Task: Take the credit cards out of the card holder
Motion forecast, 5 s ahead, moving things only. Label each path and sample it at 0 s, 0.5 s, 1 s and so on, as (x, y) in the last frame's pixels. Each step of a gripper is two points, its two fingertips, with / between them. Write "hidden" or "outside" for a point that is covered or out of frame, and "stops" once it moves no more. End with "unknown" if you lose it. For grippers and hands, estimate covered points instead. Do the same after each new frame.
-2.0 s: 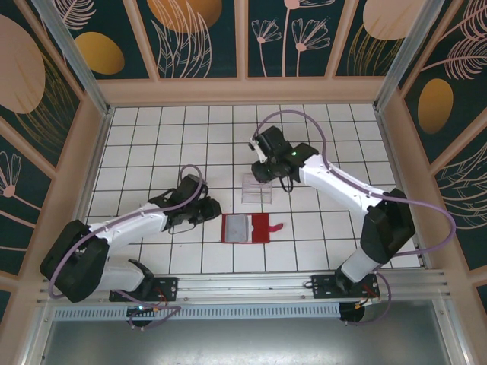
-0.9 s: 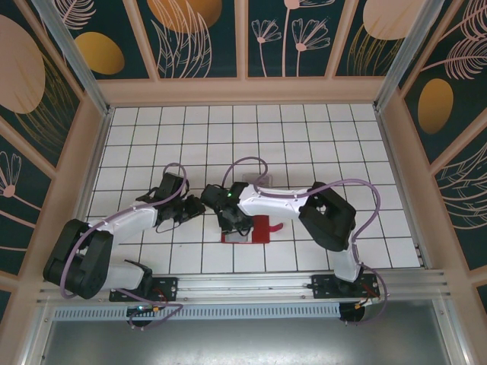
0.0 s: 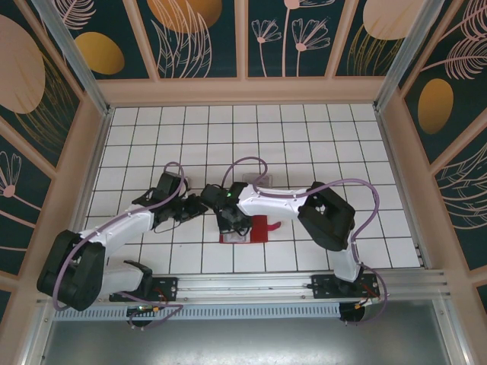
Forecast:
robot's left gripper: (202, 210)/(207, 208) (216, 224)/(220, 222) (224, 220)/(228, 219) (227, 221)/(230, 220) (233, 227)/(236, 226) (243, 226)/(246, 225) (254, 231)/(257, 230) (260, 231)/(263, 231) (261, 222)/(264, 221) (232, 217)/(236, 216) (229, 221)/(233, 220)
robot's right gripper: (231, 227)/(232, 227) (230, 224)/(230, 224) (235, 226)/(236, 226) (238, 226)/(239, 226) (236, 223)/(241, 223) (256, 207)/(264, 208) (273, 207)/(281, 209) (275, 206)/(283, 208) (272, 207)/(280, 210) (252, 210)/(259, 212) (243, 213)/(247, 214)

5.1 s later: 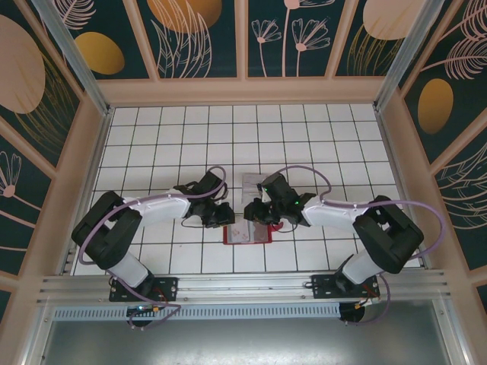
robot's right gripper: (244, 214)/(247, 215) (248, 222)/(250, 223) (248, 221)/(251, 222) (246, 222)/(248, 223) (246, 224)/(249, 225) (248, 224)/(248, 224) (250, 224)/(251, 225) (252, 226)/(252, 226) (251, 226)/(252, 227) (249, 225)/(252, 226) (246, 225)/(250, 226)

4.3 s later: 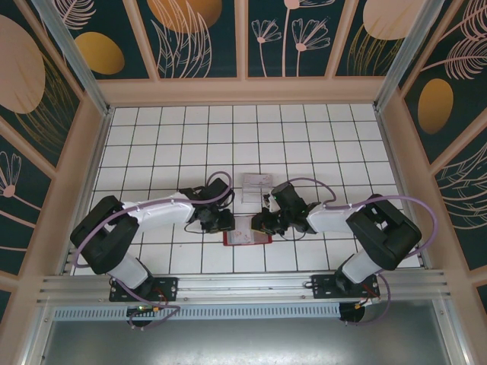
pale pink patterned credit card: (243, 230) (243, 230) (243, 230) (243, 230) (243, 230) (246, 230) (254, 229) (256, 211) (253, 183) (255, 182) (256, 180)
robot's left gripper: (224, 229)/(231, 228) (225, 230)/(231, 229) (225, 229)/(231, 229) (225, 230)/(231, 229) (226, 229)/(231, 228) (226, 229)/(232, 228) (226, 229)/(232, 228) (223, 227)/(229, 226) (223, 223)/(229, 222) (222, 220)/(228, 219) (220, 219)/(226, 217)
robot's right gripper: (250, 225)/(252, 226) (247, 224)/(250, 225) (246, 225)/(250, 226) (246, 225)/(247, 226) (248, 224)/(248, 224) (253, 226)/(254, 226) (258, 223)/(258, 223) (260, 208)/(260, 208) (261, 180)/(261, 180) (259, 171)/(259, 171) (257, 171)/(257, 171)

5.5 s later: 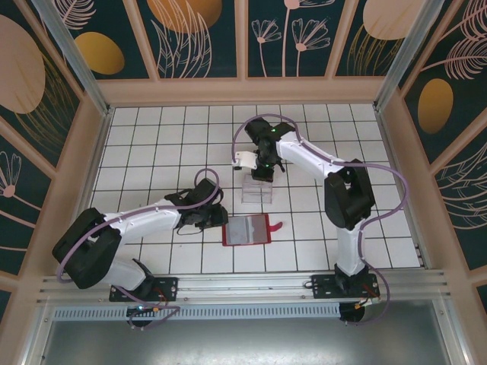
robot's left gripper: (219, 220)/(225, 219) (219, 219)/(225, 217) (216, 211)/(222, 209) (206, 200)/(211, 197) (196, 197)/(201, 194) (195, 201)/(200, 199) (199, 202)/(204, 199) (215, 206)/(220, 204) (222, 211)/(227, 210) (224, 211)/(229, 209) (229, 212)/(233, 210)
robot's right gripper: (256, 175)/(256, 175) (256, 174)/(256, 169) (252, 161)/(255, 157) (238, 193)/(244, 191) (229, 218)/(237, 216) (229, 229)/(240, 226) (232, 229)/(238, 227) (236, 227)/(239, 226) (242, 227)/(248, 226) (257, 227)/(263, 226) (268, 222)/(275, 222)

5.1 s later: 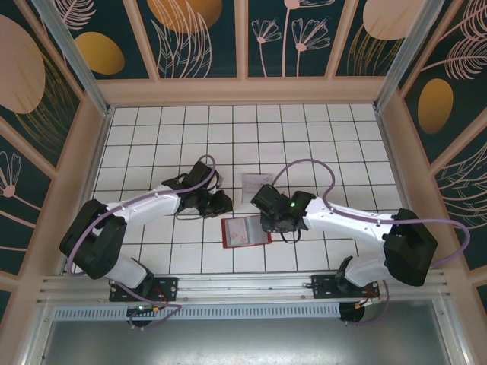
robot's left gripper: (228, 211)/(232, 210) (224, 224)/(228, 222) (229, 228)/(233, 227) stops
robot's right gripper: (265, 222)/(272, 221) (240, 221)/(245, 221) (247, 229)/(252, 230) (245, 224)/(250, 224) (248, 228)/(251, 228) (246, 226)/(249, 226) (247, 228)/(250, 228) (247, 229)/(249, 229) (253, 229)/(253, 229) stops

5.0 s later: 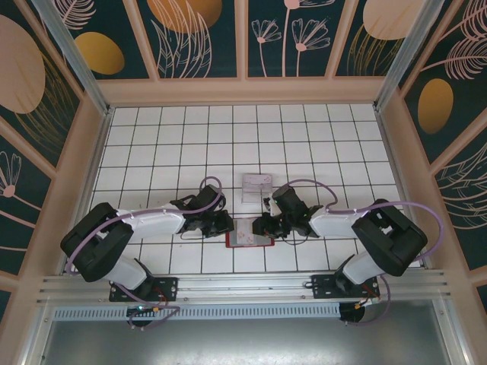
pale pink patterned credit card: (245, 232) (245, 232) (244, 232) (247, 231) (251, 231) (256, 230) (259, 221) (260, 202) (258, 183) (257, 180) (258, 179)
robot's right gripper: (251, 229)/(255, 230) (248, 230)/(252, 231) (249, 230)/(250, 231) (251, 230)/(252, 230) (255, 229)/(256, 229) (259, 228)/(260, 228) (262, 220)/(263, 220) (265, 196)/(265, 195) (267, 182)/(267, 182) (262, 169)/(262, 169) (261, 170)/(261, 170)

